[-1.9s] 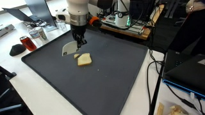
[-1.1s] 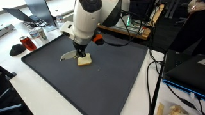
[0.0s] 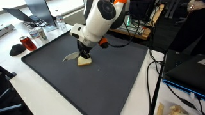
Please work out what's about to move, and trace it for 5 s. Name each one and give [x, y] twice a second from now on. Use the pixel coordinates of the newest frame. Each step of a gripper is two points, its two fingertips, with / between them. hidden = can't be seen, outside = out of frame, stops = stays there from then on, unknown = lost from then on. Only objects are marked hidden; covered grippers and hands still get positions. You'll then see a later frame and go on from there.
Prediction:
white plastic scraper: [71, 57] [73, 52] [76, 47] [75, 45] [74, 42] [72, 40] [69, 38] [67, 41] [68, 44] [71, 47] [77, 49]
gripper: [80, 55]/[80, 55] [81, 52]/[81, 52] [83, 48]/[83, 48] [87, 46]/[88, 47] [89, 46]/[89, 46] [79, 42]/[80, 42] [76, 38]/[76, 38] [75, 39]/[75, 39] [75, 43]/[75, 43] [78, 44]/[79, 44] [84, 46]/[84, 46]

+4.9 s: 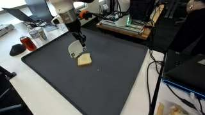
white plastic scraper: [77, 49] [78, 50] [80, 52] [81, 53] [82, 55] [82, 55] [82, 55] [81, 55] [81, 55] [81, 56] [79, 55]
gripper: [84, 46]/[84, 46] [85, 48]/[86, 48] [88, 50]/[88, 50] [88, 51]/[89, 51] [88, 52]/[88, 52] [88, 52]/[88, 52] [88, 52]/[88, 52] [88, 52]/[88, 52] [88, 52]/[88, 52] stops

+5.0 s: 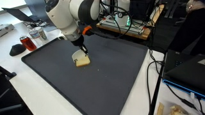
white plastic scraper: [79, 55] [79, 53] [77, 48] [75, 46] [74, 48] [77, 55] [80, 60] [81, 63] [77, 60] [70, 54] [60, 46]
gripper: [86, 52]/[86, 53] [86, 51]/[86, 51] [84, 46]/[85, 46] [82, 44]/[83, 44] [82, 45]/[82, 46] [84, 51]/[84, 52] [87, 57]/[87, 57] [87, 58]/[88, 59] [85, 57]/[86, 57] [77, 51]/[78, 51] [68, 45]/[68, 45]

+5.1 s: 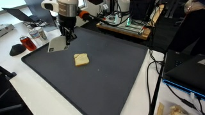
white plastic scraper: [58, 44] [63, 43] [65, 40] [66, 37] [68, 40] [68, 44] [69, 46] [71, 42] [74, 37] [77, 35] [82, 34]
gripper: [67, 44]/[68, 45] [72, 43]/[73, 43] [74, 40]/[75, 40] [75, 37]/[75, 37] [77, 41]/[77, 41] [76, 46]/[76, 46] [79, 50]/[79, 50] [79, 47]/[79, 47] [82, 42]/[82, 42] [87, 40]/[87, 40] [89, 38]/[89, 38]

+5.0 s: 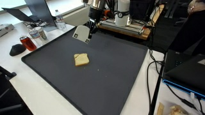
white plastic scraper: [82, 34] [81, 36] [80, 39] [80, 41] [86, 45] [91, 48] [91, 48] [88, 46] [84, 45] [83, 45] [82, 45]
gripper: [89, 38]/[89, 38] [88, 36]/[88, 36] [81, 32]/[81, 32] [86, 41]/[86, 41] [91, 45]/[92, 45] [94, 45]/[95, 45] [94, 44]/[94, 44] [92, 43]/[93, 44] [89, 43]/[90, 43] stops

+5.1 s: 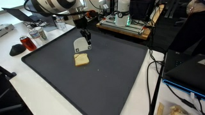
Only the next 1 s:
white plastic scraper: [82, 45] [79, 42] [81, 35]
gripper: [90, 44]/[90, 44] [87, 44]/[87, 44] [90, 37]/[90, 37]

